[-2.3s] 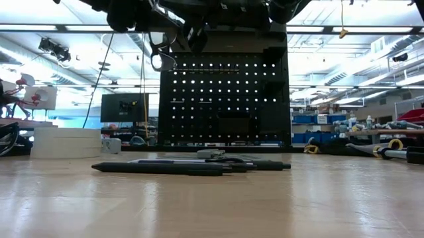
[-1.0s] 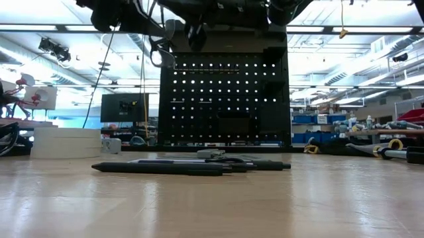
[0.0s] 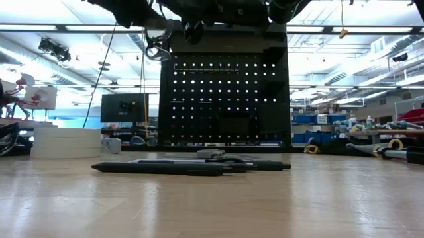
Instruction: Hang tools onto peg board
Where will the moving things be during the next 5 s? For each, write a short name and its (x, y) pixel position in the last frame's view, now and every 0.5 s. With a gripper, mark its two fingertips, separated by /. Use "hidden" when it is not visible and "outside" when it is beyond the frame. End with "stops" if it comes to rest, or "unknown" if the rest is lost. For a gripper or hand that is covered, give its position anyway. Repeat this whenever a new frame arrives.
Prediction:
clear safety glasses with black frame: (158, 32) (158, 38) (161, 47) (165, 50) (165, 48) (166, 61) (175, 83) (178, 91) (179, 96) (179, 102) (180, 107)
robot's left gripper: (169, 26)/(170, 27) (160, 35)/(162, 38) (149, 22)/(149, 21) (163, 43)/(165, 43) (166, 44)/(166, 44) (168, 53)/(169, 53) (179, 79)/(180, 78) (181, 83)/(181, 83) (180, 86)/(180, 85) (186, 90)/(186, 90) (182, 97)/(182, 96)
robot's right gripper: outside outside (158, 19)/(158, 20) (166, 18)/(166, 18) (168, 15)/(168, 16) (191, 6)/(187, 16) outside/(181, 9) outside/(180, 11) stops

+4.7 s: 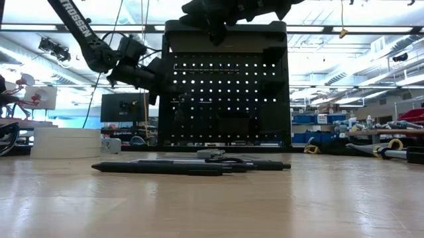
clear safety glasses with black frame: (180, 104) (179, 108) (177, 110) (176, 111) (175, 112) (175, 113) (176, 115) (178, 117) (180, 120) stops
robot's left gripper: (184, 91)/(184, 91) (182, 97)/(182, 97) (181, 100)/(181, 99) (177, 98)/(177, 97) (177, 100)/(177, 99) (175, 102)/(177, 99) (176, 103)/(178, 99) (176, 91)/(179, 87) (178, 89)/(180, 85) (164, 80)/(165, 78) (146, 90)/(144, 86)
robot's right gripper: (183, 1)/(180, 12) (183, 1)/(180, 12) (183, 1)/(180, 12) (183, 0)/(180, 12) (183, 0)/(180, 12) (183, 0)/(180, 12) (184, 3)/(181, 14) (185, 9)/(183, 20) (192, 34)/(193, 41) (198, 58)/(200, 61) (178, 72)/(184, 75)

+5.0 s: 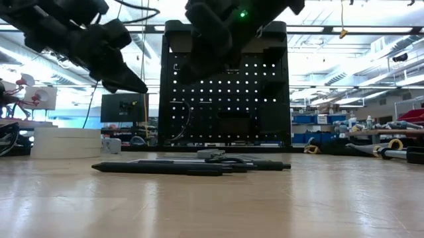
robot's left gripper: (146, 90)/(144, 86) (151, 84)/(151, 81) (153, 98)/(153, 97) (153, 98)/(153, 96) (148, 104)/(148, 102) (41, 108)/(37, 100) outside outside outside outside (34, 126)/(22, 125)
robot's right gripper: (178, 72)/(184, 75) (220, 54)/(224, 55) (208, 88)/(213, 88) (239, 95)/(246, 95) (252, 90)/(260, 92) (226, 112)/(234, 113) stops

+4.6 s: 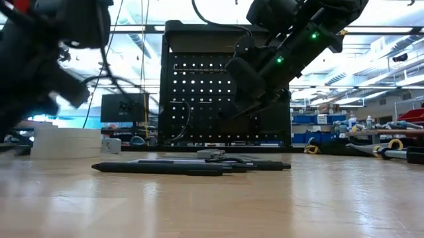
clear safety glasses with black frame: hidden hidden hidden hidden hidden hidden hidden (95, 52) (135, 34) (144, 37) (146, 37)
robot's left gripper: outside (27, 123)/(13, 121) outside outside outside outside outside (110, 67)/(109, 67) (146, 53)/(145, 52) (153, 53)/(152, 52) (159, 55)/(159, 55)
robot's right gripper: (226, 111)/(233, 112) (226, 111)/(233, 112) (226, 112)/(233, 113) (226, 111)/(233, 112) (226, 111)/(233, 112) (226, 111)/(233, 112) (202, 78)/(208, 82) (181, 18)/(184, 29) outside outside outside

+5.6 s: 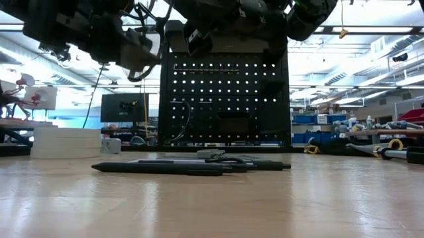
clear safety glasses with black frame: (148, 36) (155, 50) (156, 52) (159, 56) (162, 62) (164, 68) (171, 70) (179, 71) (189, 74) (188, 73) (186, 66)
robot's left gripper: (157, 62)/(153, 60) (151, 24)/(147, 20) (169, 47)/(167, 45) (172, 52)/(172, 52) (152, 69)/(151, 70) (168, 59)/(167, 59) (180, 59)/(180, 59) (183, 41)/(183, 41) (163, 60)/(163, 59) (160, 51)/(157, 48) (171, 39)/(164, 31)
robot's right gripper: outside (165, 3)/(163, 7) (165, 6)/(163, 10) (165, 6)/(164, 9) (166, 32)/(165, 34) (166, 32)/(165, 35) (168, 38)/(167, 41) (169, 38)/(169, 40) (170, 47)/(170, 48) (171, 40)/(170, 42) (167, 29)/(167, 31)

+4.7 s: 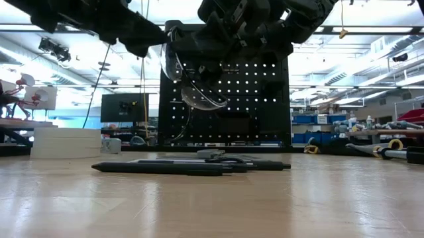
clear safety glasses with black frame: (187, 73) (184, 62) (159, 46) (167, 39) (180, 36) (185, 27) (193, 22) (202, 28) (201, 31) (199, 35) (200, 38)
robot's left gripper: (166, 38)/(159, 31) (168, 38)/(161, 32) (148, 19)/(148, 18) outside outside outside outside outside outside outside (178, 3)/(178, 2)
robot's right gripper: (170, 38)/(170, 40) (166, 24)/(165, 26) outside/(175, 7) outside/(165, 4) outside outside outside outside outside outside outside

